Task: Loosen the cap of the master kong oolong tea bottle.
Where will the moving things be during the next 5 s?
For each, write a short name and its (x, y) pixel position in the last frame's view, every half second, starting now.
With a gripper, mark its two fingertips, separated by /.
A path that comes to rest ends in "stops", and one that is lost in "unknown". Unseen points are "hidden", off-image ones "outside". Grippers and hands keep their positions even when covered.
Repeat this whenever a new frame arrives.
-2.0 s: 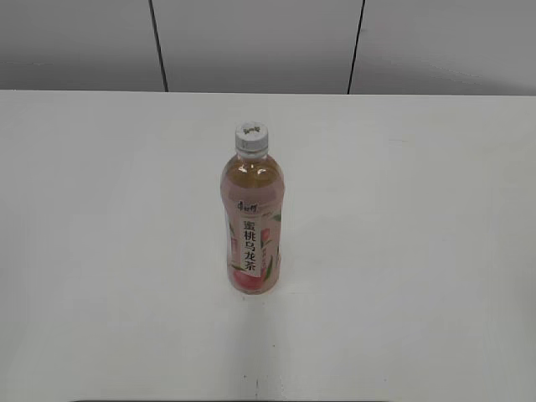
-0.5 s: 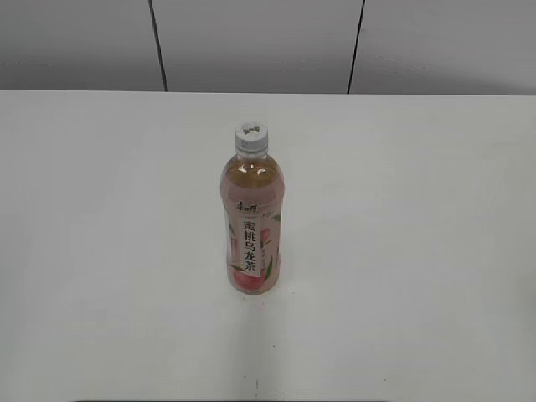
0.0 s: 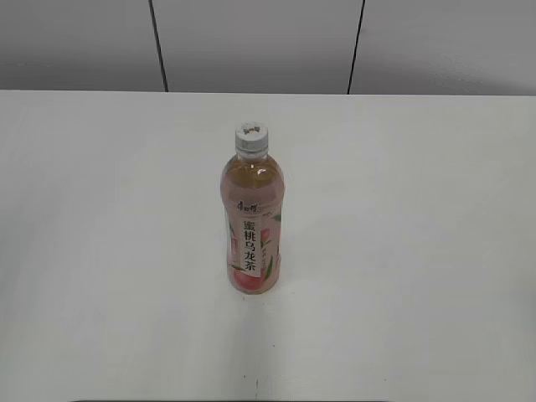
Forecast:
robot's left gripper: outside outside (46, 145)/(68, 153) (160, 191)/(200, 227) (203, 252)/(236, 288) (235, 193)/(271, 225) (251, 202)/(283, 230) (256, 206)/(278, 225) stops
robot's right gripper: outside outside outside outside outside outside outside outside outside (304, 89)/(353, 80) (229, 118)/(278, 110)

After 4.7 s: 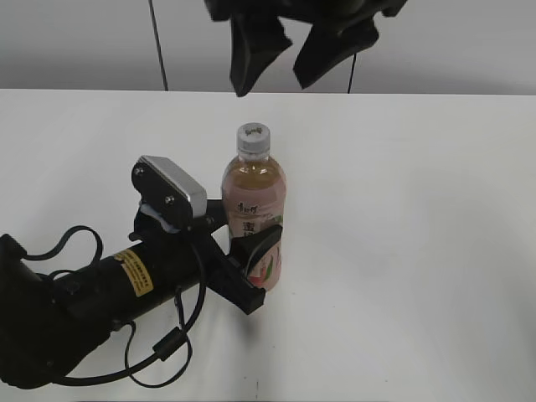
robot's right gripper: (242, 85)/(293, 78) (226, 132)/(275, 124) (230, 136)/(274, 128) (232, 136)/(269, 130) (227, 137)/(264, 132) (232, 136)/(268, 130) (228, 146)/(264, 140) (238, 147)/(261, 138) (244, 156)/(241, 133) (255, 155)/(229, 139) (265, 150)/(233, 131)

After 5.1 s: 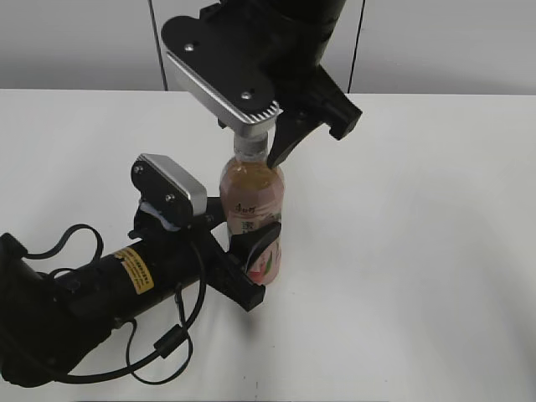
white bottle cap: (250, 140) (250, 139) (250, 139) (250, 139) (251, 139) (252, 140) (252, 140) (251, 141) (250, 142) (251, 139) (272, 91)
robot's right gripper: (270, 154)/(230, 124) (231, 128)/(231, 77) (212, 44)/(279, 51) (212, 119)/(272, 122) (224, 135)/(278, 136) (235, 140)/(265, 140) (238, 147)/(257, 134) (245, 154)/(241, 131) (254, 154)/(232, 134) (257, 149)/(229, 135) (273, 100)/(247, 78)

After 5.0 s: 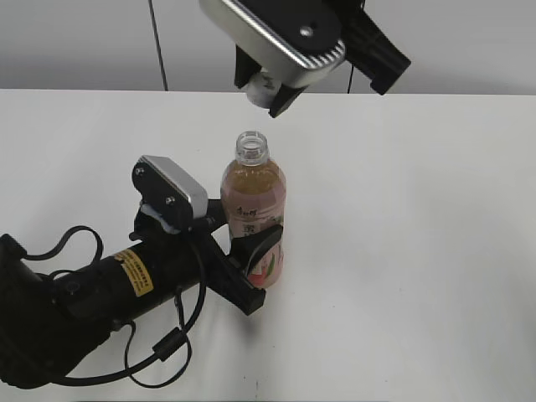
white bottle cap: (263, 91) (376, 87) (442, 176) (478, 276) (469, 282) stops
robot's left gripper: (257, 206)/(279, 225) (258, 206)/(280, 226) (258, 207)/(280, 226) (258, 207)/(280, 226) (258, 207)/(280, 226) (258, 206)/(280, 226) (252, 202)/(285, 231) (241, 208)/(276, 237) (213, 216)/(249, 244) (161, 204)/(203, 223) (35, 145)/(78, 142)
robot's right gripper: (271, 103)/(244, 82) (334, 83)/(346, 64) (502, 218)/(524, 212) (463, 280)/(484, 279) (451, 284)/(487, 282) (455, 258)/(493, 256) (460, 252)/(498, 250) (463, 243)/(502, 241) (464, 243)/(503, 241) (467, 248)/(506, 246) (468, 237)/(508, 235)

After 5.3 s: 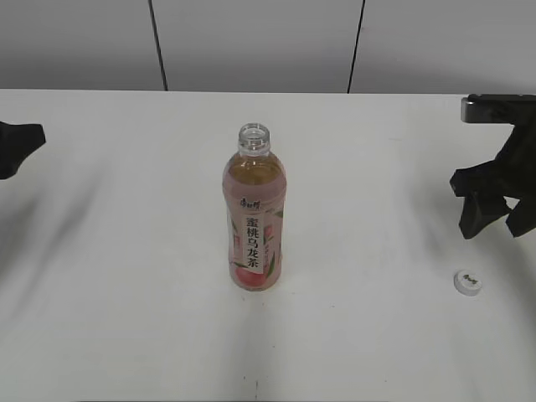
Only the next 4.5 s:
robot's left gripper: outside/(36, 128) outside outside stops
robot's right gripper: (469, 236)/(508, 233) (462, 228)/(502, 228) (445, 213)/(483, 217) (528, 213)/outside outside stops

